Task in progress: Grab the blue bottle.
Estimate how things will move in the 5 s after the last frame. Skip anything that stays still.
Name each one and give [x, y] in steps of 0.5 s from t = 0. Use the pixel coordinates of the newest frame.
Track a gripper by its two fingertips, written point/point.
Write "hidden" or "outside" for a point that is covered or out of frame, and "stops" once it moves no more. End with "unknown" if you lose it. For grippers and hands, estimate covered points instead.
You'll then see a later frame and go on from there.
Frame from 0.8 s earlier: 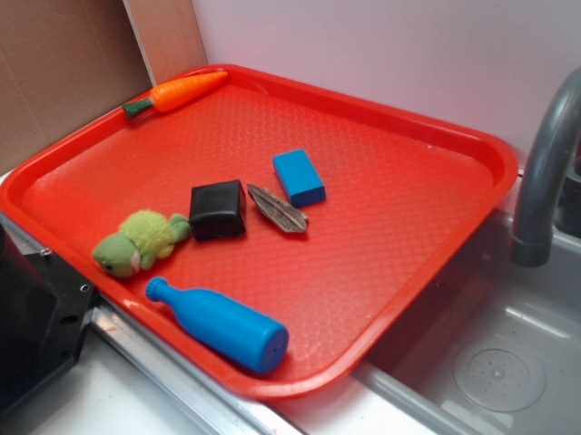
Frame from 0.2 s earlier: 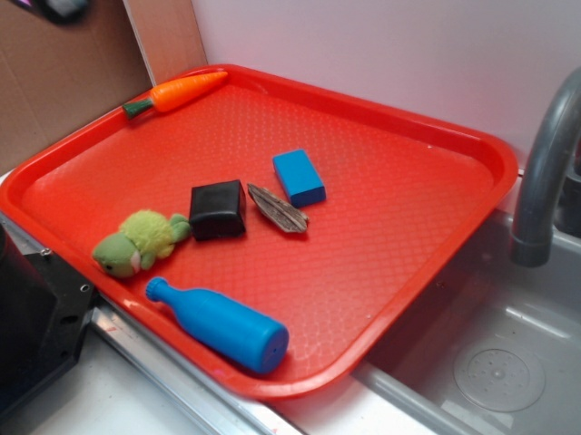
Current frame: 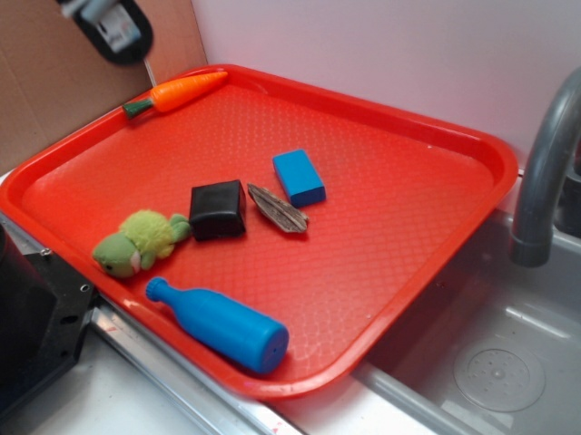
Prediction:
blue bottle: [223, 326] [223, 326] [223, 326] [223, 326] [223, 326] [223, 326] [245, 301] [272, 269] [300, 237] [161, 197] [29, 128]
brown wood piece: [280, 209] [280, 209] [280, 209] [280, 209] [280, 209] [280, 209] [275, 210] [270, 211] [265, 211] stops
robot's right gripper: [145, 43]/[155, 53] [173, 52]/[172, 68] [241, 145]/[216, 190] [274, 200]/[212, 261] [265, 250]/[210, 315] [271, 271]/[220, 333] [272, 292]/[216, 355] [334, 247]/[293, 291] [325, 239]/[299, 273] [233, 232]/[220, 273] [35, 119]/[44, 129]

